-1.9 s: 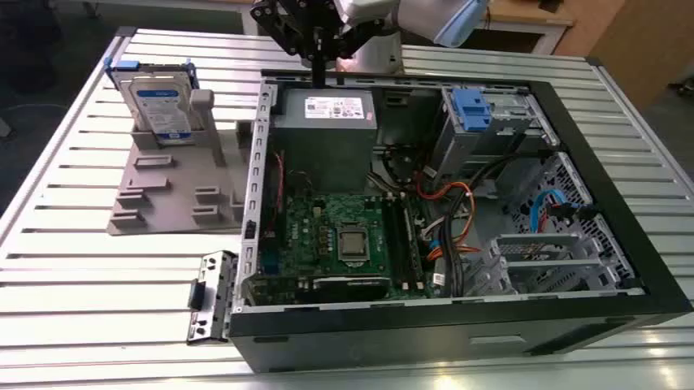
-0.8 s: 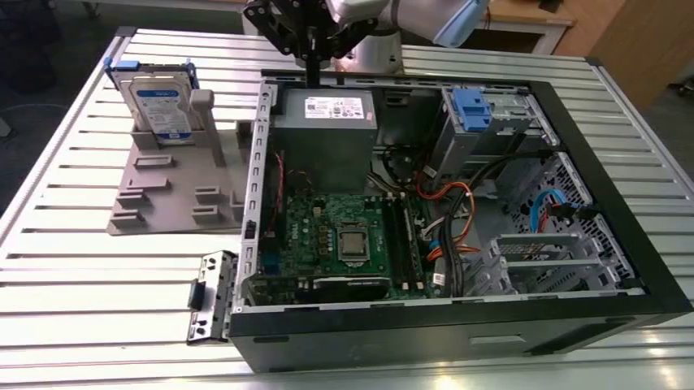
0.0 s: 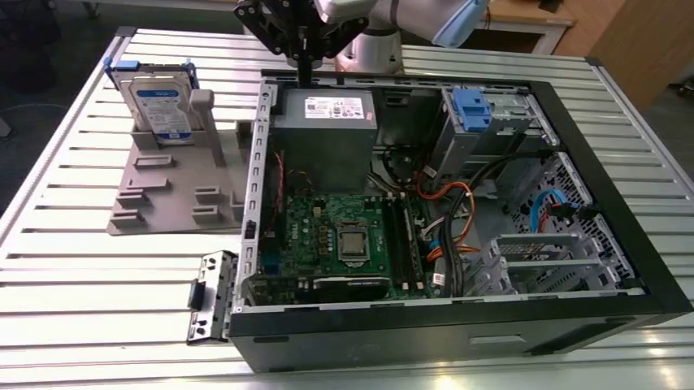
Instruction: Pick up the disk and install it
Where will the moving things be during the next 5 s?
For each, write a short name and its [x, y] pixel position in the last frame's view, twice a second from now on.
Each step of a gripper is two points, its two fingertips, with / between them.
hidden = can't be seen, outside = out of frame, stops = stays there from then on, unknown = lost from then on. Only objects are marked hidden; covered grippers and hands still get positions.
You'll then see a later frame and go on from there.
gripper: [307, 85]/[307, 85] [303, 85]/[303, 85] [299, 85]/[299, 85] [296, 85]/[295, 85] [289, 86]/[289, 86] [283, 86]/[283, 86] [279, 86]/[279, 86] [275, 86]/[275, 86] [271, 86]/[271, 86] [267, 86]/[267, 86] [262, 86]/[262, 86]

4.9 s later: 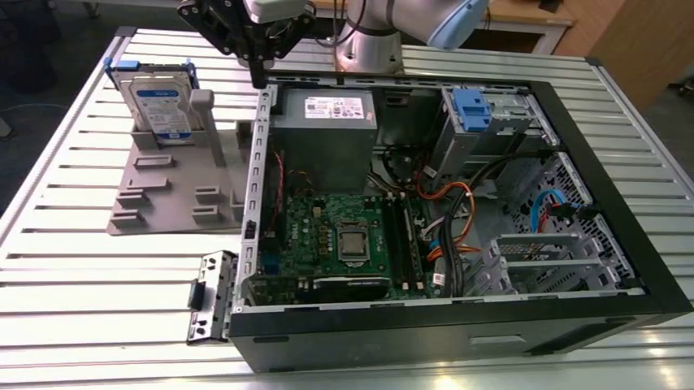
gripper: [263, 86]/[263, 86] [257, 86]/[257, 86] [252, 86]/[252, 86] [248, 86]/[248, 86] [243, 86]/[243, 86] [238, 86]/[238, 86] [234, 86]/[234, 86] [230, 86]/[229, 86] [226, 86]/[226, 86] [222, 86]/[222, 86] [216, 86]/[216, 86]

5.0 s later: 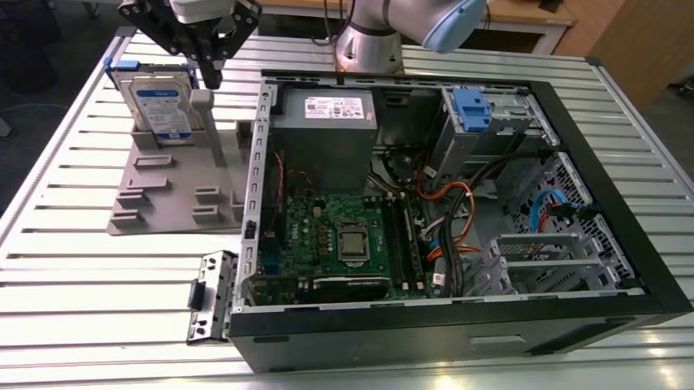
gripper: [216, 86]/[216, 86] [211, 87]/[210, 86] [205, 87]/[205, 87] [201, 87]/[200, 87] [196, 87]/[196, 87] [191, 87]/[191, 87] [185, 87]/[185, 87] [180, 87]/[180, 87] [175, 87]/[175, 87] [170, 87]/[170, 87] [165, 87]/[165, 87]

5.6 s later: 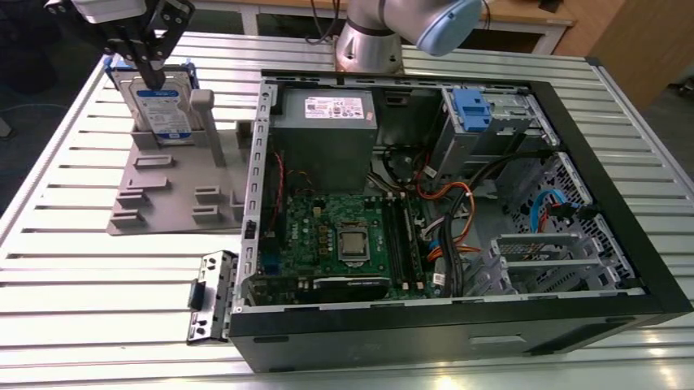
gripper: [159, 87]/[159, 87] [154, 87]/[154, 87] [150, 87]/[150, 87] [145, 87]/[145, 87] [139, 88]/[139, 87] [134, 88]/[134, 88] [129, 88]/[129, 88] [124, 88]/[124, 88] [119, 88]/[119, 88] [115, 88]/[114, 88] [110, 88]/[110, 88]

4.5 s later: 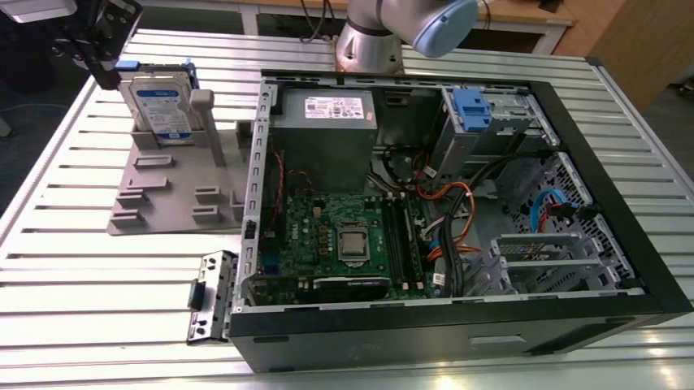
gripper: [115, 88]/[114, 88] [110, 88]/[110, 88] [105, 88]/[105, 88] [100, 88]/[100, 88] [96, 88]/[95, 88] [91, 88]/[91, 88] [87, 88]/[87, 88] [82, 89]/[82, 89] [76, 89]/[76, 89] [71, 89]/[71, 89] [66, 89]/[66, 89]

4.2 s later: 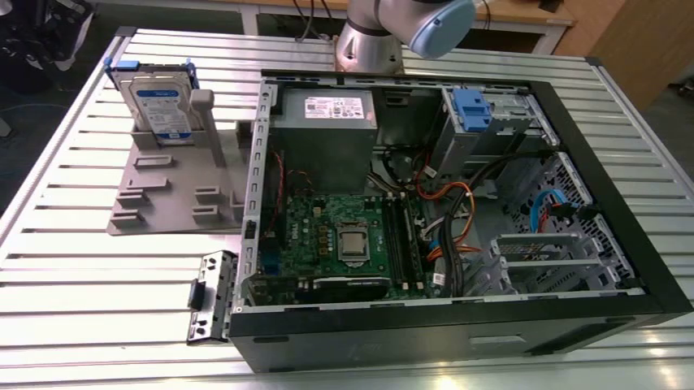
gripper: [74, 89]/[74, 89] [69, 89]/[69, 89] [64, 89]/[64, 89] [60, 89]/[59, 89] [55, 89]/[55, 89] [51, 89]/[50, 89] [46, 89]/[46, 89] [42, 90]/[42, 90] [38, 90]/[38, 90] [34, 90]/[34, 90] [30, 90]/[29, 90]

